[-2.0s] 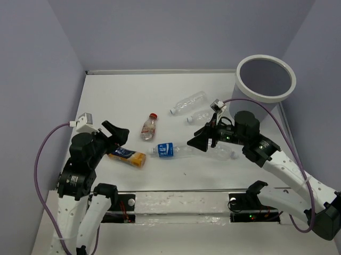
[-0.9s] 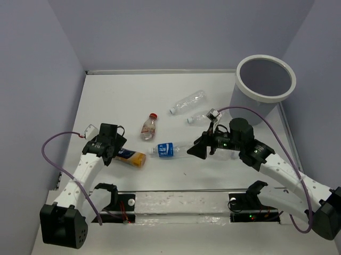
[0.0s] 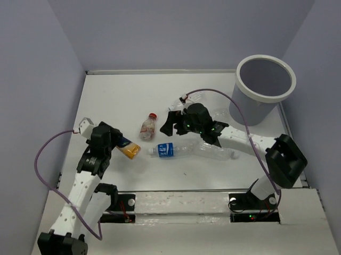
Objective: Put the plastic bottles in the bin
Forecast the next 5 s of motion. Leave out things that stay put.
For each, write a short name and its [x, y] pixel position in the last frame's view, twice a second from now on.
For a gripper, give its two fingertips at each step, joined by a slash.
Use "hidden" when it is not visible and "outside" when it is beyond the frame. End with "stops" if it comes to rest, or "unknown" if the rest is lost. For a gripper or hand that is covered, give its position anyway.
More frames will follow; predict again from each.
orange drink bottle: [119, 142] [112, 129] [119, 132] [118, 129] [107, 121] [100, 122] [101, 123] [107, 122] [124, 109] [166, 84] [216, 58]
small red-capped bottle: [149, 127] [148, 127] [147, 127] [142, 127] [141, 127] [140, 127] hidden hidden [273, 50] [268, 88] hidden
robot's left gripper: [109, 139]/[117, 130] [101, 119]/[112, 114] [113, 122]/[124, 120] [115, 117]/[126, 116] [104, 110]/[116, 108] [94, 111]/[106, 108] [93, 112]/[106, 109] [100, 111]/[113, 109] [119, 98]/[129, 97] [158, 71]/[170, 70] [214, 34]/[228, 31]
robot's right gripper: [160, 129]/[173, 126] [147, 123]/[161, 122] [141, 120]/[154, 121] [145, 109]/[145, 109] [137, 114]/[148, 107] [134, 139]/[143, 128] [140, 134]/[146, 126] [146, 110]/[155, 103] [257, 57]/[270, 61] [256, 67]/[272, 76] [248, 88]/[248, 88]

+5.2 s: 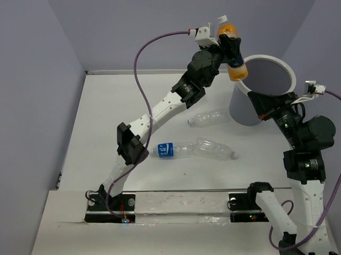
orange drink bottle: [232, 50] [241, 59] [250, 78] hidden hidden hidden hidden hidden hidden hidden hidden
blue-labelled bottle: [172, 150] [172, 150] [172, 150] [172, 150] [172, 150] [172, 150] [172, 151] [173, 152] [174, 154] [170, 146] [152, 133]
robot's left gripper: [224, 39]/[238, 36] [234, 50]/[245, 47] [235, 53]/[251, 50] [236, 56]/[255, 56] [170, 84]/[190, 87] [162, 137]/[178, 148] [168, 142]/[181, 155] [172, 143]/[183, 156] [172, 147]/[180, 157] [167, 139]/[179, 148] [146, 127]/[160, 132]
robot's right gripper: [248, 91]/[248, 91] [245, 100]/[245, 100] [242, 102]/[242, 102] [243, 102]/[243, 102] [229, 111]/[229, 111] [215, 127]/[216, 127] [215, 131]/[216, 130] [212, 137]/[214, 136] [210, 136]/[218, 135] [202, 144]/[215, 142] [200, 138]/[216, 131]

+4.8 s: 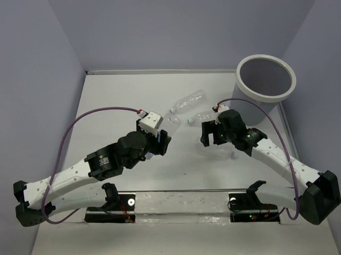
blue-labelled bottle: [162, 135] [137, 130] [139, 131] [141, 131] [147, 130] [166, 119] [195, 94] [220, 84] [229, 94] [236, 76] [277, 56]
clear plastic bottle: [216, 149] [216, 149] [216, 149] [212, 143] [234, 101] [273, 58] hidden hidden hidden hidden hidden
robot's left gripper: [156, 130]/[170, 137] [132, 127]/[145, 130] [134, 128]/[147, 131] [135, 128]/[150, 131] [139, 128]/[153, 131] [158, 115]/[172, 119] [196, 83]/[212, 88] [215, 80]/[228, 84] [224, 92]/[234, 96] [180, 83]/[196, 85] [171, 110]/[189, 114]
robot's right gripper: [201, 140]/[217, 135] [202, 152]/[215, 140] [201, 152]/[211, 138] [195, 152]/[200, 144] [214, 72]/[227, 68] [271, 50]/[290, 55] [238, 81]/[252, 75] [221, 117]/[226, 105] [215, 111]/[218, 101] [219, 90]/[226, 84] [263, 58]/[276, 62]

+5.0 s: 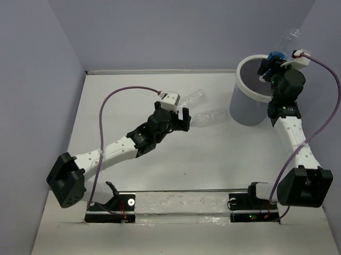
blue-labelled bottle: [279, 55] [268, 79] hidden hidden [266, 96] hidden hidden hidden hidden hidden hidden
clear plastic bottle: [209, 117] [209, 117] [209, 117] [207, 120] [201, 126] [211, 121] [215, 122] [241, 76] [255, 80] [261, 85] [263, 86]
robot's left gripper: [172, 111]/[190, 116] [197, 105]/[211, 116] [206, 108]/[217, 120] [208, 116]/[213, 123] [202, 122]/[208, 128] [212, 115]/[218, 121] [215, 120]/[222, 128] [185, 95]/[199, 102] [176, 91]/[191, 97] [179, 103]/[189, 111] [179, 107]/[187, 112]
robot's right gripper: [265, 59]/[277, 63] [265, 61]/[283, 70] [254, 73]/[270, 78] [249, 82]/[263, 83] [235, 104]/[248, 103] [221, 116]/[230, 114] [215, 111]/[219, 110] [242, 60]/[253, 61] [262, 57]/[276, 61] [256, 61]/[276, 67] [250, 64]/[269, 65]

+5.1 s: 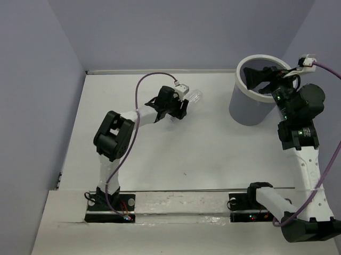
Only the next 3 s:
clear plastic bottle: [186, 105] [195, 100] [200, 113] [234, 76] [267, 63] [257, 73] [254, 76]
robot's left gripper: [178, 109]/[187, 114] [191, 110]/[198, 117] [191, 119]/[197, 128] [165, 115]/[177, 124] [138, 122]/[154, 129] [135, 125]/[153, 131] [132, 119]/[150, 124]
robot's right gripper: [244, 68]/[261, 67] [197, 113]/[207, 108] [198, 106]/[202, 103] [250, 47]/[264, 49] [271, 55]/[285, 60] [272, 55]/[290, 65] [250, 79]/[261, 73]

